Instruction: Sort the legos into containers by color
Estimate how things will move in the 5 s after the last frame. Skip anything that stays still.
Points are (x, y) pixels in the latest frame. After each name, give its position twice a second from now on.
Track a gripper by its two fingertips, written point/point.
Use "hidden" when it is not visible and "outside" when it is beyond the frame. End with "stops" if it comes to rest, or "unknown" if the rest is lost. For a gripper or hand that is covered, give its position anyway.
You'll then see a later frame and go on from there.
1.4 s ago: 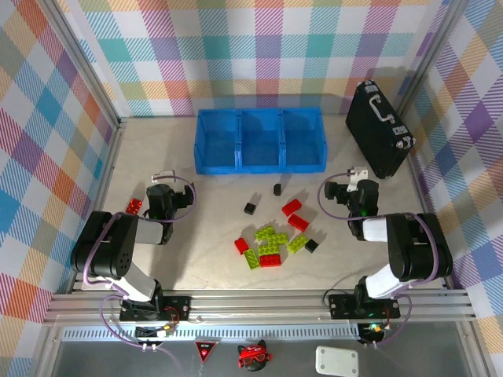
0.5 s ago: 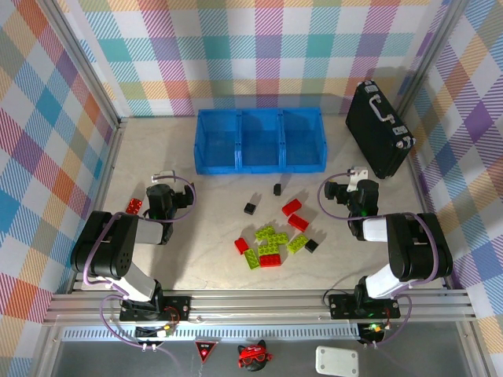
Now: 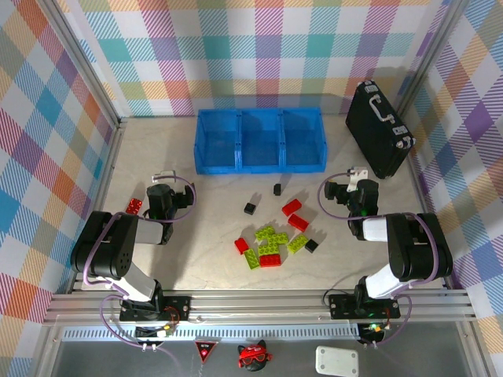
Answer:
small black lego brick: hidden hidden hidden (168, 210) (168, 210) (168, 210) (168, 210) (168, 210) (175, 203) (197, 173) (211, 157)
robot's left gripper: (160, 186)/(187, 184) (154, 176)/(182, 173) (154, 177)/(182, 170) (162, 196)/(190, 192) (159, 209)/(180, 205) (160, 212)/(174, 210) (161, 213)/(174, 211) (164, 213)/(173, 211) (170, 209)/(178, 208) (198, 169)/(206, 169) (212, 155)/(220, 154)
robot's right gripper: (332, 181)/(358, 181) (333, 173)/(359, 174) (323, 176)/(345, 178) (317, 189)/(338, 193) (317, 188)/(338, 192) (317, 186)/(339, 190) stops

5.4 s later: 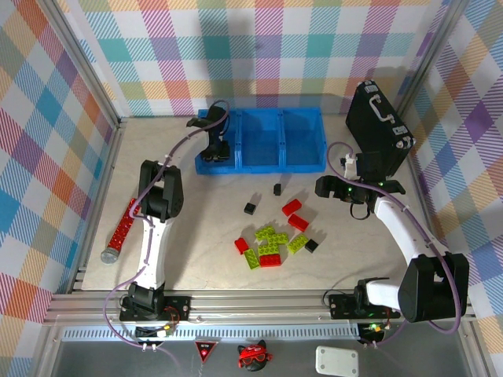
red lego brick: (292, 207) (292, 207) (292, 207) (292, 207) (292, 207) (292, 207) (292, 207) (292, 206) (292, 198) (299, 170) (299, 163)
robot's left gripper: (215, 159)/(223, 158) (215, 160)/(225, 160) (214, 156)/(224, 155) (197, 155)/(208, 154) (179, 177)/(190, 176) (177, 176)/(189, 176) stops
robot's right gripper: (319, 188)/(342, 191) (320, 189)/(343, 192) (315, 185)/(338, 187) (299, 196)/(322, 197) (287, 206)/(310, 199) (282, 208)/(302, 199) (283, 213)/(300, 204) (285, 212)/(299, 205) (284, 203)/(298, 195) (293, 168)/(309, 165) (293, 156)/(309, 156)

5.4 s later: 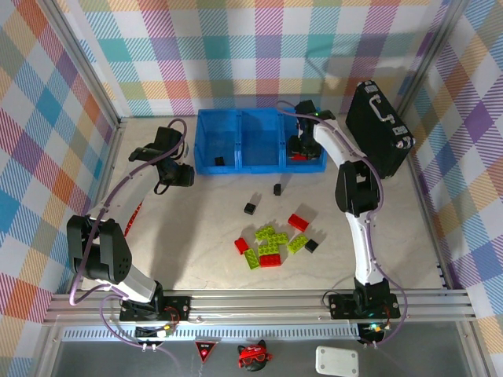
robot's left gripper: (175, 178)/(187, 179) (175, 178)/(187, 179) (175, 178)/(187, 179) (178, 177)/(190, 177) (200, 188)/(212, 189) (223, 209)/(236, 210) (238, 209)/(251, 212) (243, 206)/(256, 210) (245, 204)/(257, 208) stops
robot's right gripper: (292, 156)/(307, 157) (291, 161)/(308, 163) (291, 158)/(309, 159) (296, 145)/(316, 146) (300, 163)/(320, 165) (303, 180)/(323, 182) (306, 182)/(326, 184) (309, 186)/(329, 187) stops

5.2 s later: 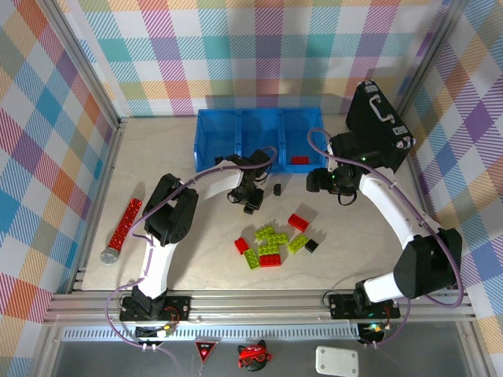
small black lego brick: (249, 208) (248, 198) (242, 186) (232, 166) (224, 151) stops
robot's left gripper: (247, 204)/(254, 206) (247, 193)/(253, 196) (241, 184)/(247, 186) (228, 157)/(234, 158) (218, 143)/(224, 143) (217, 144)/(222, 144) (217, 149)/(223, 149) (215, 148)/(224, 148) (214, 138)/(223, 138) (201, 156)/(211, 156) (190, 177)/(201, 178)
robot's right gripper: (311, 186)/(333, 189) (312, 186)/(333, 188) (312, 185)/(334, 187) (313, 185)/(334, 186) (314, 184)/(335, 186) (314, 185)/(336, 186) (314, 188)/(336, 190) (314, 188)/(336, 191) (312, 189)/(334, 191) (303, 196)/(324, 197) (295, 205)/(315, 205)

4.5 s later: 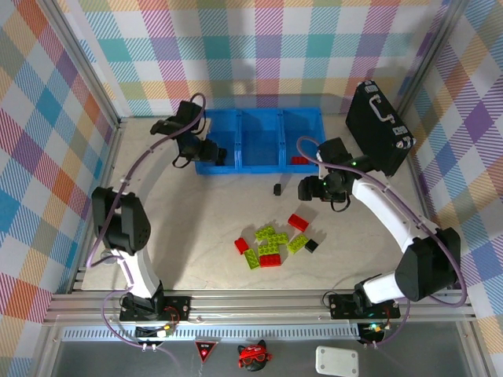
red lego brick: (298, 222) (298, 222) (298, 222) (298, 222) (298, 222) (297, 222) (297, 216) (301, 191) (306, 160) (304, 146) (300, 145)
robot's left gripper: (201, 155)/(212, 156) (190, 177)/(201, 178) (192, 171)/(203, 172) (192, 171)/(203, 172) (190, 169)/(201, 171) (189, 168)/(200, 170) stops
robot's right gripper: (303, 196)/(324, 197) (295, 205)/(315, 205) (296, 208)/(318, 217) (290, 214)/(311, 228) (287, 214)/(306, 227) (288, 216)/(305, 227) (290, 215)/(306, 224) (293, 191)/(310, 200) (302, 152)/(318, 161) (297, 139)/(312, 147) (295, 147)/(310, 154)

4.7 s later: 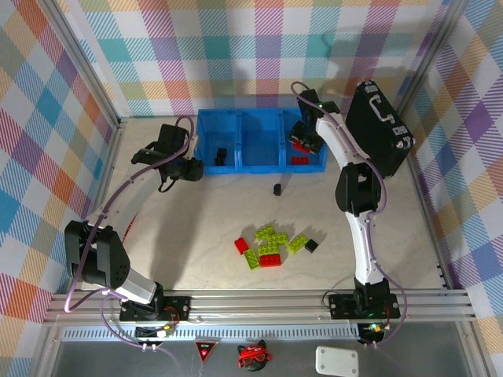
robot's left gripper: (187, 168)/(198, 170) (187, 168)/(198, 170) (188, 168)/(199, 170) (191, 172)/(201, 174) (215, 177)/(226, 179) (237, 203)/(248, 206) (240, 226)/(251, 229) (235, 234)/(246, 236) (250, 231)/(264, 233) (252, 232)/(271, 229) (254, 238)/(275, 231)
robot's right gripper: (296, 141)/(311, 149) (295, 146)/(311, 153) (293, 144)/(310, 152) (293, 133)/(313, 142) (300, 165)/(321, 171) (307, 184)/(328, 190) (310, 187)/(330, 193) (311, 187)/(331, 193) (312, 187)/(332, 192) (317, 184)/(337, 189) (324, 180)/(344, 186)

